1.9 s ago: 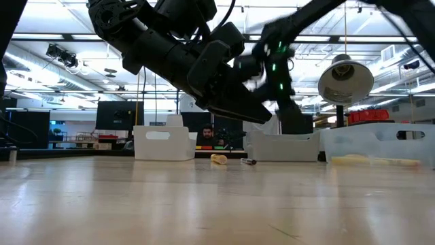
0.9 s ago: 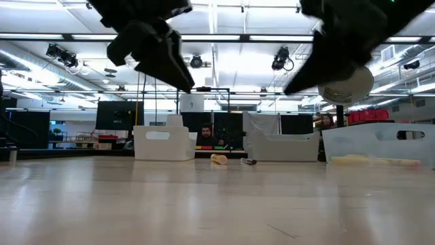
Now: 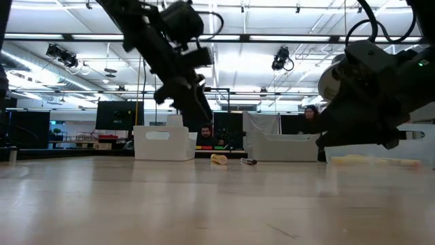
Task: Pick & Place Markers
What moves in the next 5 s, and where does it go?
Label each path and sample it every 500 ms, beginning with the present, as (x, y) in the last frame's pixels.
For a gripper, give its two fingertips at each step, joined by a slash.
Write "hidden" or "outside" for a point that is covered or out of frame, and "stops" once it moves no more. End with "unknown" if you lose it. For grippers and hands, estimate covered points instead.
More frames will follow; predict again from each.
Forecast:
black and white marker: (248, 161) (248, 161) (248, 161) (248, 161) (249, 161) (227, 132) (204, 102) (191, 84) hidden hidden hidden
yellow marker: (219, 159) (219, 159) (219, 159) (219, 159) (219, 159) (207, 159) (196, 159) (189, 159) stops
robot's left gripper: (212, 115)/(207, 120) (252, 136)/(244, 144) (263, 149)/(257, 158) (255, 159)/(249, 166) (254, 166)/(251, 169) (260, 168)/(258, 169) (255, 92)/(255, 93) (176, 104)/(177, 104) (174, 126)/(176, 125) (174, 131)/(177, 130) (173, 138)/(177, 137)
robot's right gripper: (309, 133)/(317, 145) (309, 133)/(316, 145) (308, 130)/(315, 144) (307, 127)/(313, 141) (306, 127)/(313, 141) (306, 127)/(313, 140) (304, 124)/(311, 138) (300, 120)/(308, 134) (295, 121)/(304, 134) stops

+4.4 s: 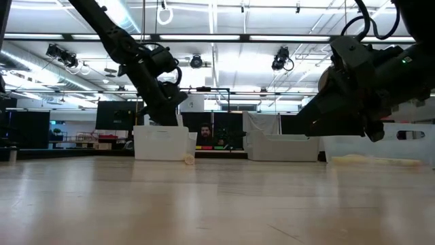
yellow marker: (189, 159) (189, 159) (189, 159) (189, 159) (189, 159) (188, 159) (185, 159) (200, 153) (257, 86) (273, 14) (273, 9)
robot's left gripper: (175, 131)/(178, 130) (173, 135)/(177, 135) (188, 110)/(191, 108) (207, 93)/(198, 93) (207, 134)/(188, 144) (195, 156)/(177, 166) (192, 163)/(181, 168) (213, 153)/(207, 155) (271, 77)/(268, 76) outside outside
robot's right gripper: (295, 121)/(304, 133) (295, 121)/(304, 133) (295, 120)/(304, 133) (295, 120)/(303, 132) (290, 119)/(300, 131) (289, 116)/(298, 129) (289, 116)/(298, 129) (292, 121)/(299, 134) (299, 124)/(304, 134) (257, 67)/(264, 76) (253, 35)/(262, 41)

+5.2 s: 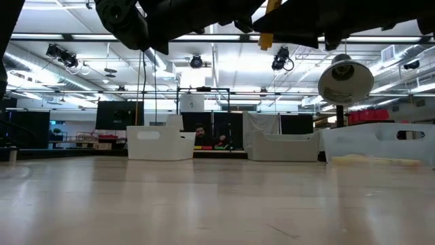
yellow marker: (273, 7) (277, 8) (294, 29) (275, 72) (275, 116) (283, 136) (284, 135) hidden hidden hidden hidden
robot's left gripper: outside outside (263, 60)/(257, 47) (262, 93)/(259, 84) (271, 99)/(265, 90) (274, 93)/(267, 83) (275, 91)/(269, 81) (275, 91)/(270, 81) (275, 91)/(270, 80) (277, 87)/(274, 75) (282, 76)/(283, 63)
robot's right gripper: (255, 30)/(262, 35) (254, 18)/(256, 21) (278, 49)/(280, 52) (276, 81)/(278, 82) (274, 132)/(275, 131) (292, 146)/(292, 144) (290, 143)/(291, 140) (281, 114)/(283, 112) (266, 55)/(266, 55) (328, 22)/(328, 23) (361, 26)/(360, 27)

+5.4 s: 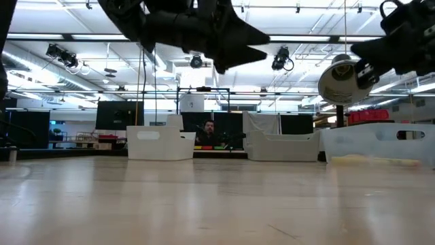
robot's left gripper: (268, 57)/(271, 41) (234, 43)/(235, 32) (197, 55)/(199, 46) (185, 62)/(186, 54) (186, 54)/(186, 49) (171, 50)/(171, 49) (143, 50)/(143, 50) (127, 53)/(127, 53) (118, 61)/(118, 61) (113, 63)/(112, 62) (113, 60)/(113, 60)
robot's right gripper: (354, 48)/(354, 48) (343, 82)/(343, 82) (343, 81)/(342, 82) (344, 77)/(342, 78) (347, 47)/(346, 49) stops

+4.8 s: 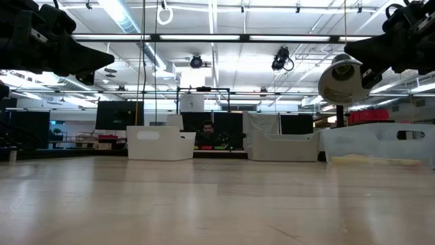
robot's left gripper: (113, 60)/(113, 60) (113, 60)/(113, 59) (113, 60)/(113, 59) (113, 60)/(113, 59) (113, 60)/(113, 60) (106, 55)/(105, 55) (101, 50)/(100, 50) (102, 46)/(101, 45) stops
robot's right gripper: (347, 49)/(345, 51) (348, 49)/(346, 51) (347, 58)/(345, 60) stops

